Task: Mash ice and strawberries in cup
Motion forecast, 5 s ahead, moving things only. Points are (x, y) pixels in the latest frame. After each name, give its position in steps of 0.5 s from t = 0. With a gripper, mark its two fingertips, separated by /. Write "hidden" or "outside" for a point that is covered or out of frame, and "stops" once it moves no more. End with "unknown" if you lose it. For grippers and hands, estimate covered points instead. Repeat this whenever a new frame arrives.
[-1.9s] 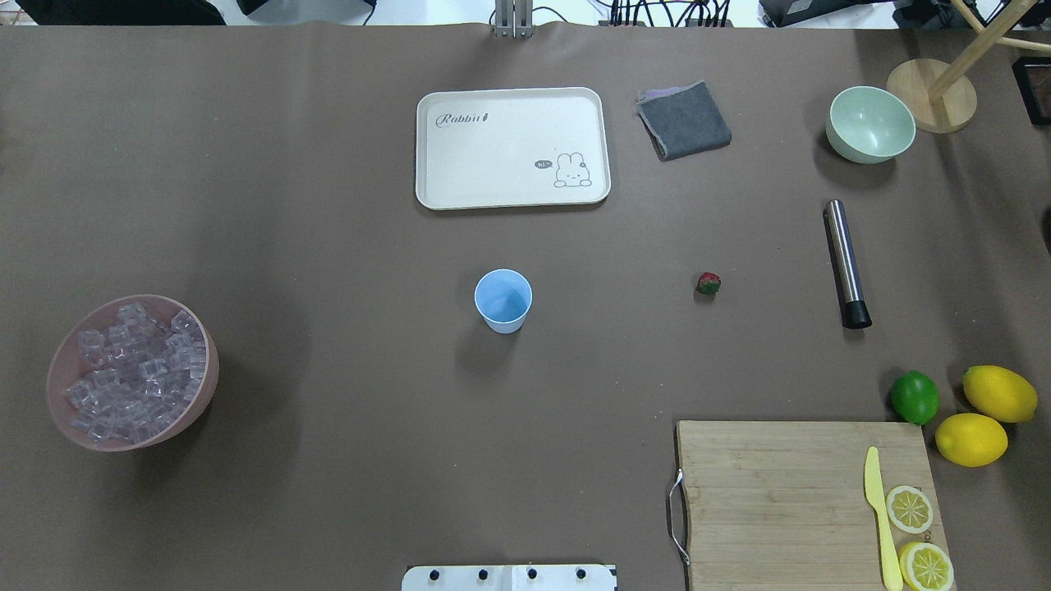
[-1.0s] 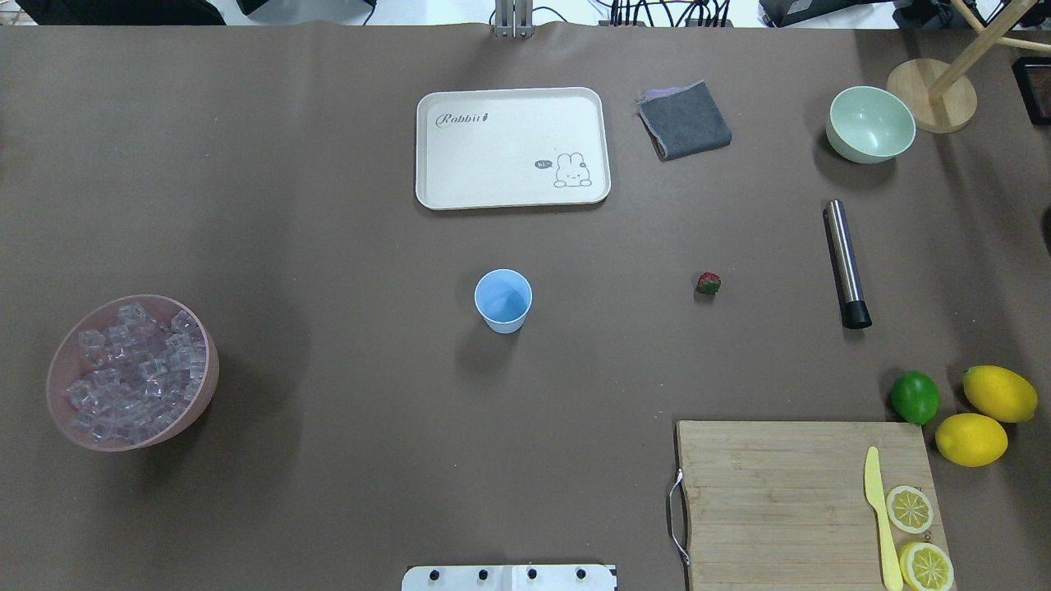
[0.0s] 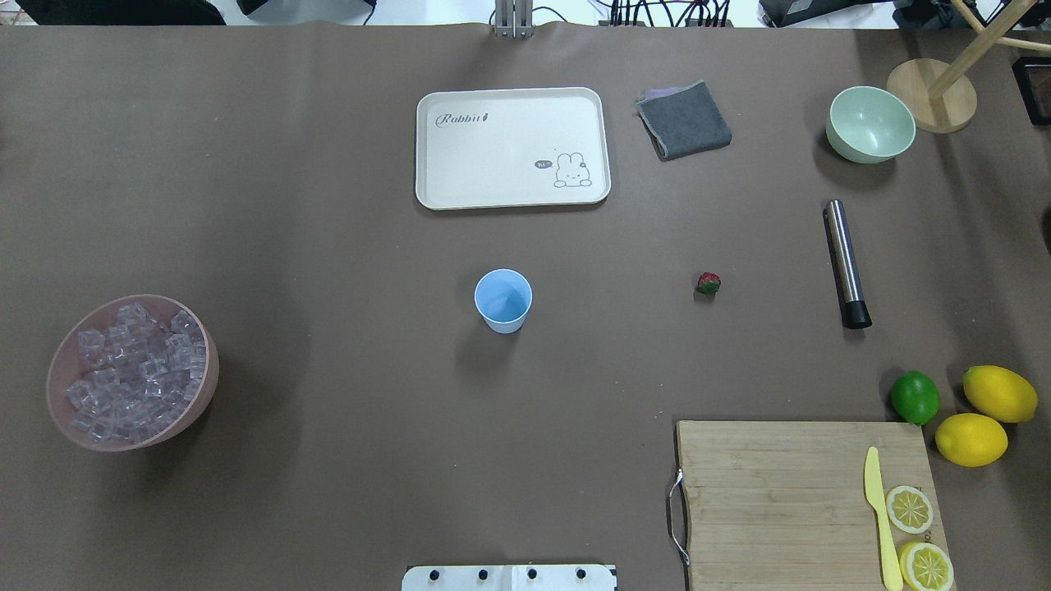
robot's left gripper: outside outside outside outside outside outside/(3, 225) (15, 261)/(84, 277) (63, 325)/(129, 344) (91, 349)/(147, 367) (115, 343)/(170, 362) (122, 342)/(176, 360)

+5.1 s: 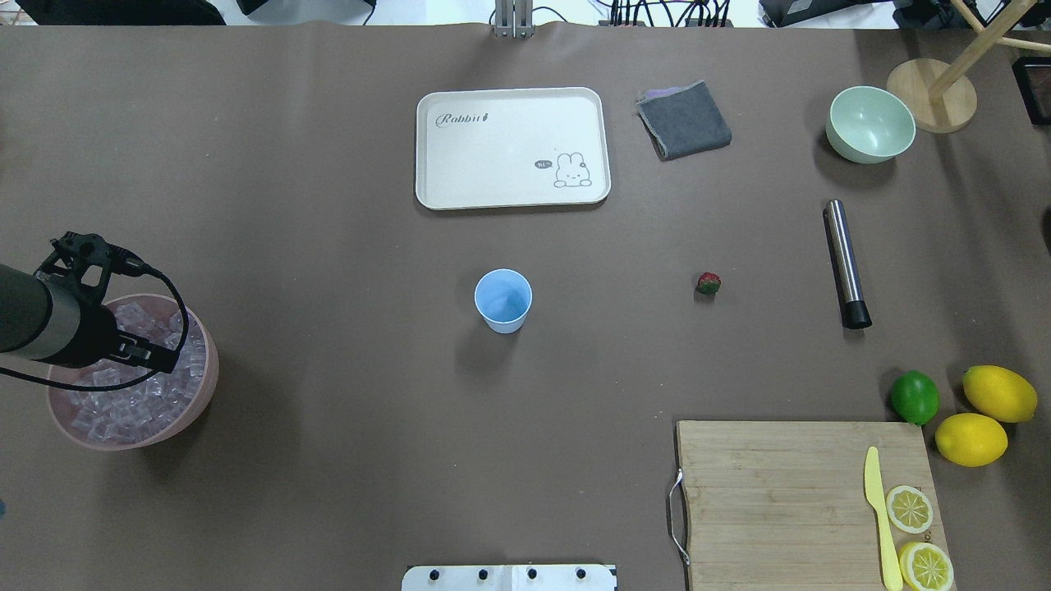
clear ice cube: (154, 368) hidden hidden hidden (158, 369) (195, 341) (239, 307) (285, 277) (345, 300) (406, 321) (464, 322)
robot's left gripper: (121, 344)/(173, 362) (128, 356)/(171, 370) (136, 365)/(178, 381) (143, 369)/(177, 382) (154, 370)/(169, 376) (122, 348)/(138, 353) (166, 297)/(183, 303) (285, 283)/(301, 288) (358, 299)/(374, 305) (400, 323)/(416, 330) (457, 323)/(472, 330)

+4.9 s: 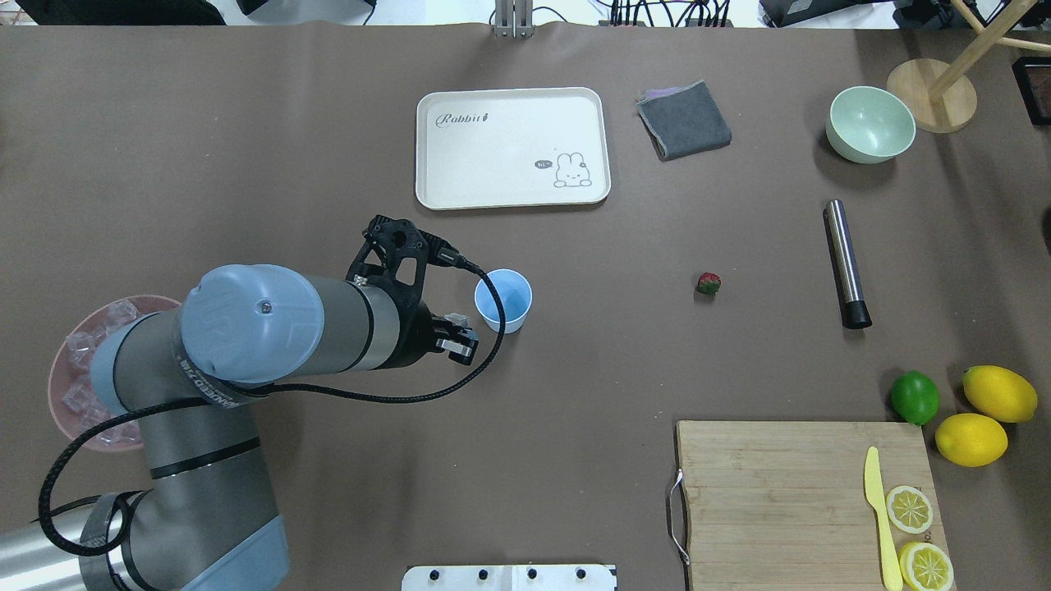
clear ice cube: (458, 325) (479, 313) (496, 303) (501, 298) (506, 295) (504, 303) stops
robot's left gripper: (449, 326)/(465, 333) (474, 310)/(489, 317) (487, 300)/(502, 307) (498, 296)/(513, 302) (495, 286)/(511, 292) (489, 278)/(512, 287) (453, 250)/(513, 272) (329, 219)/(388, 241) (162, 199)/(223, 218) (64, 204)/(126, 221) (36, 219)/(95, 243)

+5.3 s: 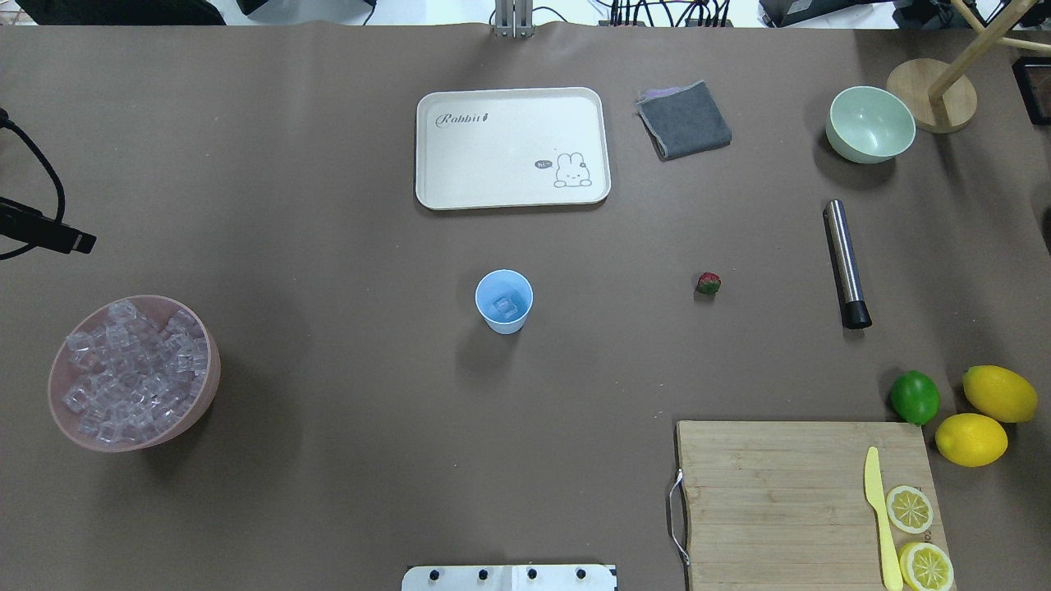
robot's left gripper: (30, 218)/(89, 244) (29, 222)/(86, 251) (41, 215)/(97, 243) (43, 228)/(104, 247) (59, 248)/(125, 250) (81, 296)/(149, 293) (86, 320)/(144, 319) (85, 326)/(141, 325) (88, 328)/(138, 327) (94, 330)/(138, 330) (97, 331)/(141, 331)

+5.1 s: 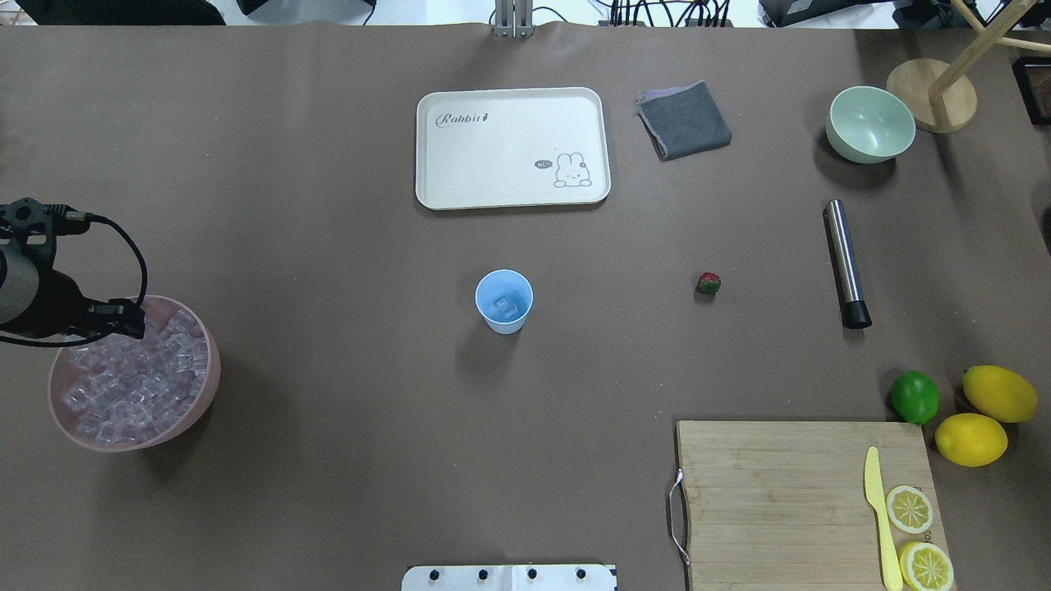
robot's left gripper: (97, 331)/(141, 331) (98, 331)/(142, 331) (106, 327)/(143, 327) (113, 324)/(127, 324) (118, 320)/(119, 320) (95, 316)/(137, 315) (81, 312)/(150, 312) (99, 314)/(148, 313) (104, 315)/(153, 314) (112, 317)/(154, 317) (120, 317)/(145, 317)

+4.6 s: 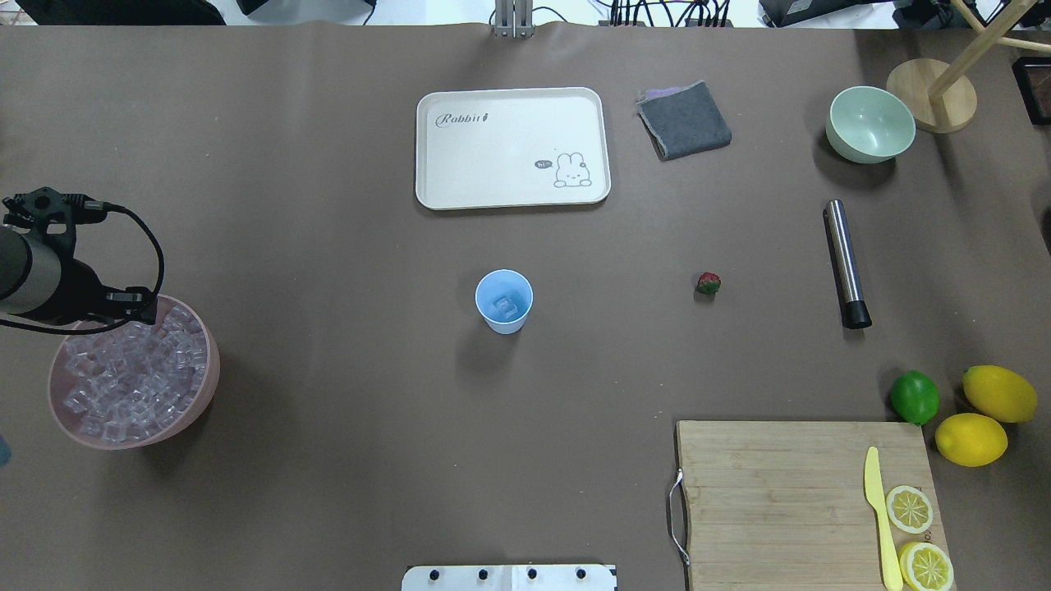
clear ice cube: (131, 309) (131, 306) (126, 299) (135, 278) (269, 235) (420, 260) (484, 275) (502, 271) (506, 282) hidden hidden
robot's left gripper: (113, 317)/(153, 317) (122, 317)/(142, 317) (116, 311)/(136, 312) (111, 296)/(131, 297) (255, 242)/(274, 244) (426, 265)/(445, 268) (484, 287)/(503, 292) (493, 278)/(511, 282) (492, 275)/(513, 280) (449, 270)/(507, 289) (319, 233)/(385, 248)

